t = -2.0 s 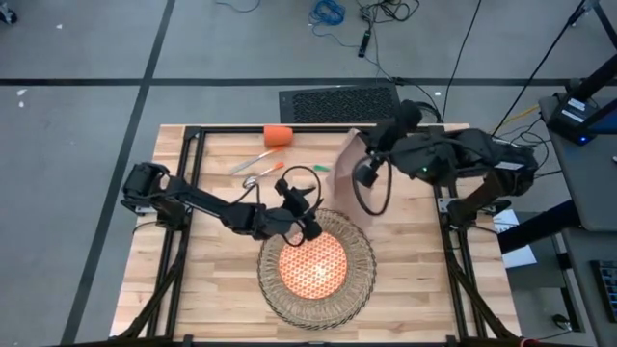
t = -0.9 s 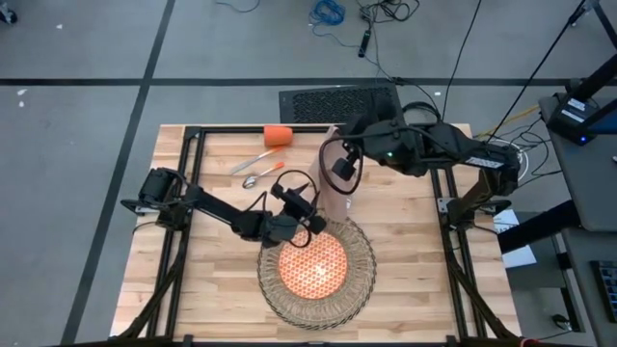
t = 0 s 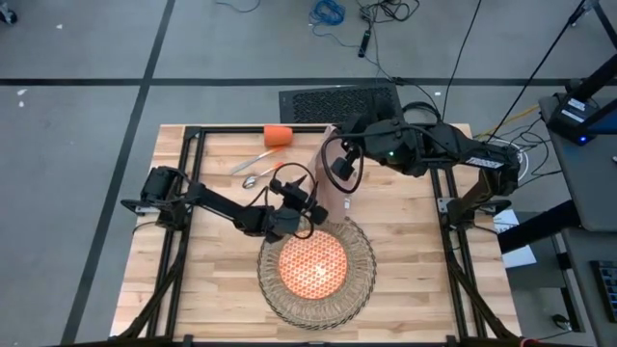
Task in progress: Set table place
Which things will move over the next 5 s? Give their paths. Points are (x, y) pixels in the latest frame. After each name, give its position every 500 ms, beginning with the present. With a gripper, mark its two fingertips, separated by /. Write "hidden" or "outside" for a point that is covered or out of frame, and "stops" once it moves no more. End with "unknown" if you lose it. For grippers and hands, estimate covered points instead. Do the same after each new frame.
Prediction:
pink cloth napkin: (330, 175) (329, 178) (329, 183) (322, 183) (309, 169) (303, 157) (304, 153) (317, 163) (326, 203) (333, 252) (328, 249)
robot's left gripper: (309, 175)/(319, 181) (308, 171)/(315, 175) (310, 178)/(310, 178) (280, 161)/(280, 161) (249, 132)/(249, 132) (235, 107)/(235, 107) (235, 103)/(235, 103) (238, 122)/(238, 122) (251, 179)/(251, 179) (241, 215)/(241, 215) (249, 182)/(249, 182)
robot's right gripper: (333, 128)/(333, 128) (332, 132)/(332, 132) (337, 141)/(337, 141) (341, 147)/(341, 147) (347, 136)/(347, 136) (363, 139)/(363, 139) (366, 128)/(366, 128) (374, 141)/(374, 141) (392, 197)/(392, 197) (414, 237)/(414, 237) (402, 210)/(402, 210)

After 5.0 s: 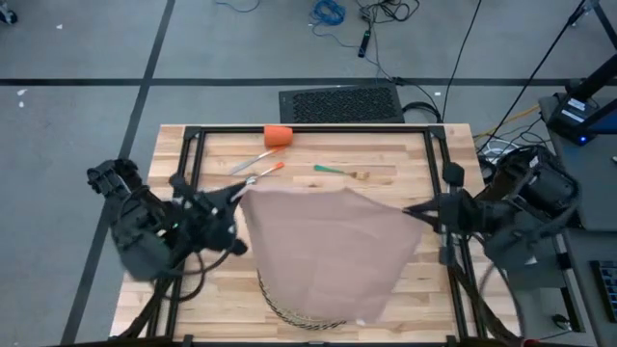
pink cloth napkin: (328, 249) (305, 206) (298, 193) (288, 200) (279, 208) (280, 204) (297, 185) (308, 175) (310, 180) (313, 183) (320, 181)
robot's left gripper: (249, 182)/(249, 182) (239, 132)/(239, 132) (243, 105)/(243, 105) (219, 67)/(219, 67) (259, 71)/(259, 71) (310, 85)/(310, 85) (303, 86)/(303, 86) (317, 94)/(317, 94) (339, 115)/(339, 117) (359, 106)/(359, 117) (351, 106)/(352, 118)
robot's right gripper: (402, 210)/(402, 210) (374, 234)/(374, 234) (332, 253)/(332, 253) (283, 247)/(283, 247) (258, 258)/(258, 258) (268, 262)/(268, 262) (289, 267)/(289, 267) (304, 276)/(304, 276) (310, 288)/(310, 288) (313, 296)/(313, 287) (320, 309)/(319, 295)

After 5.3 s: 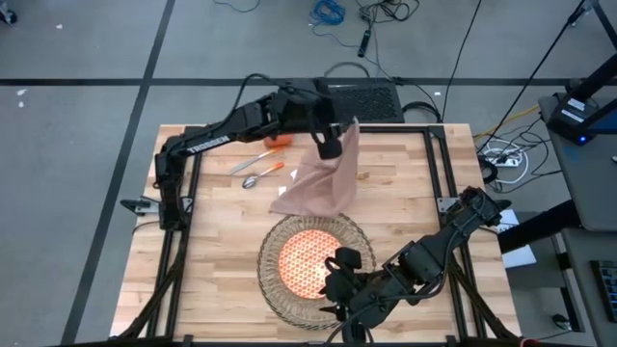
pink cloth napkin: (324, 180) (325, 182) (337, 188) stops
round wicker charger: (316, 269) (316, 269) (316, 269) (316, 269) (316, 269) (316, 269) (316, 269) (320, 269) (323, 268) (327, 271) (330, 273)
orange patterned plate: (312, 264) (312, 264) (312, 264) (312, 264) (312, 264) (312, 264) (312, 264) (316, 264) (319, 264) (323, 266) (326, 268)
robot's left gripper: (351, 108)/(353, 119) (353, 95)/(357, 106) (341, 112)/(343, 123) (295, 148)/(294, 155) (287, 165)/(286, 171) (268, 196)/(268, 202) (275, 210)/(275, 215) (284, 207)/(284, 212) (286, 201)/(286, 207) (288, 194)/(289, 199) (290, 193)/(292, 199)
robot's right gripper: (322, 309)/(321, 294) (324, 310)/(323, 296) (333, 300)/(334, 286) (346, 308)/(347, 294) (361, 314)/(362, 301) (366, 304)/(367, 292) (362, 299)/(364, 287) (359, 296)/(362, 284) stops

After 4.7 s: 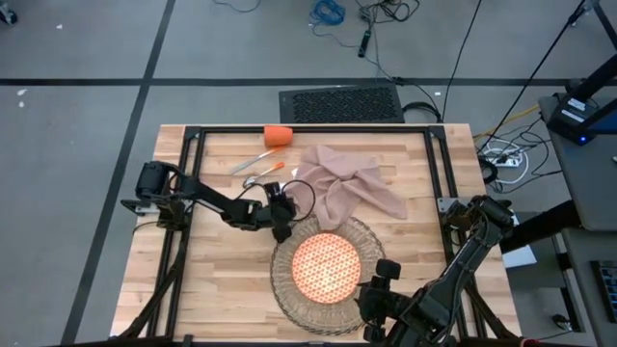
robot's left gripper: (293, 199)/(294, 204) (287, 188)/(289, 193) (286, 186)/(288, 191) (287, 187)/(289, 192) (287, 190)/(287, 190) (298, 180)/(298, 180) (298, 170)/(298, 170) (303, 155)/(303, 155) (321, 141)/(321, 141) (332, 131)/(332, 131) (341, 143)/(341, 143)
robot's right gripper: (355, 298)/(358, 285) (355, 298)/(358, 285) (354, 300)/(357, 288) (353, 302)/(355, 289) (352, 303)/(354, 291) (332, 278)/(335, 267) (324, 256)/(329, 246) (314, 247)/(321, 238) (307, 237)/(317, 228) (312, 223)/(323, 216) (295, 214)/(306, 207)

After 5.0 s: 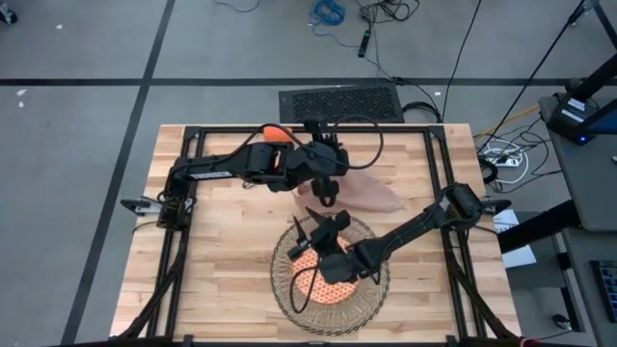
pink cloth napkin: (341, 188) (344, 187) (338, 193) (337, 195) (335, 196) (331, 198) (327, 200) stops
robot's left gripper: (341, 143)/(341, 143) (330, 159)/(330, 159) (310, 173)/(310, 173) (308, 177)/(308, 177) (308, 181)/(308, 181) (303, 178)/(303, 178) (297, 179)/(297, 179) stops
robot's right gripper: (295, 214)/(306, 207) (305, 206)/(317, 201) (297, 206)/(308, 198) (288, 208)/(300, 199) (298, 197)/(307, 193) (309, 206)/(312, 205) (313, 207)/(316, 205) (316, 212)/(319, 211) (320, 215)/(323, 213) stops

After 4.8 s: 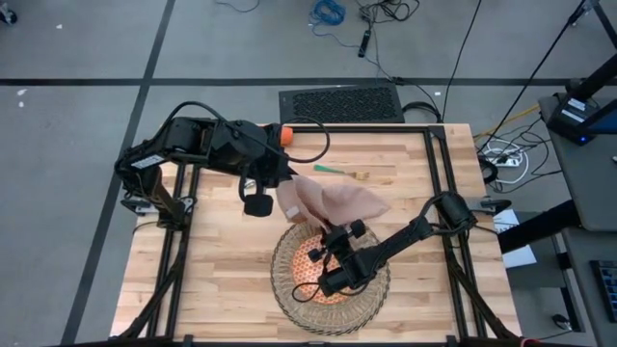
pink cloth napkin: (327, 201) (326, 201) (315, 205) (308, 215) (318, 230) (326, 238) (325, 211) (324, 170) (324, 141) (320, 170) (325, 204)
robot's left gripper: (296, 177)/(296, 177) (295, 177)/(295, 177) (288, 169)/(288, 169) (251, 166)/(251, 166) (236, 189)/(236, 189) (241, 175)/(241, 175) (269, 157)/(269, 157) (277, 94)/(277, 94) (271, 91)/(271, 91) (273, 152)/(273, 152) (275, 204)/(275, 204)
robot's right gripper: (321, 220)/(323, 218) (321, 220)/(321, 220) (320, 231)/(320, 231) (350, 224)/(350, 224) (381, 226)/(381, 226) (394, 215)/(394, 215) (372, 180)/(372, 180) (375, 125)/(375, 125) (354, 125)/(354, 125) (348, 187)/(348, 187) (358, 247)/(358, 247)

